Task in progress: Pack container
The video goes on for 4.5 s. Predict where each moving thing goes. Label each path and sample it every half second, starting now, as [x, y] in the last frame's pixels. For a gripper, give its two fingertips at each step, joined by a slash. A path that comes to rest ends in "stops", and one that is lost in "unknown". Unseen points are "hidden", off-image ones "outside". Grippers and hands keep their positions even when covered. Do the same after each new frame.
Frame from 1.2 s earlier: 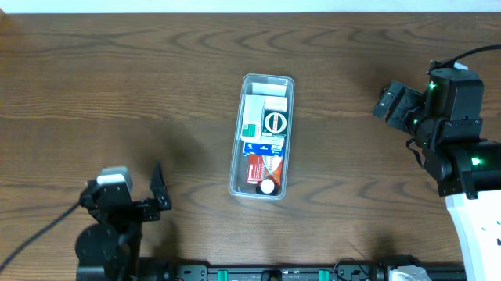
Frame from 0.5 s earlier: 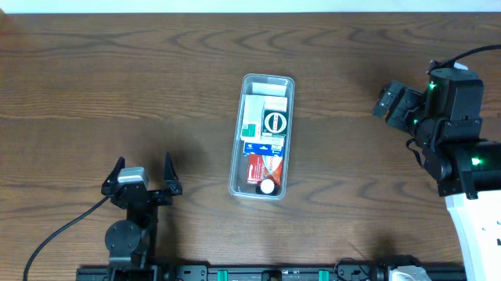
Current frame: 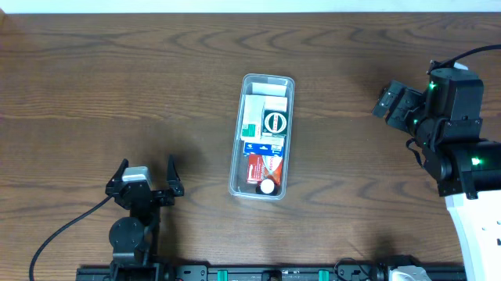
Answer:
robot's right gripper: [385, 89]/[427, 107] [385, 89]/[427, 107] [385, 90]/[427, 108] [411, 82]/[471, 84] [395, 135]/[450, 135] [376, 149]/[423, 148] [368, 156]/[413, 155] stops

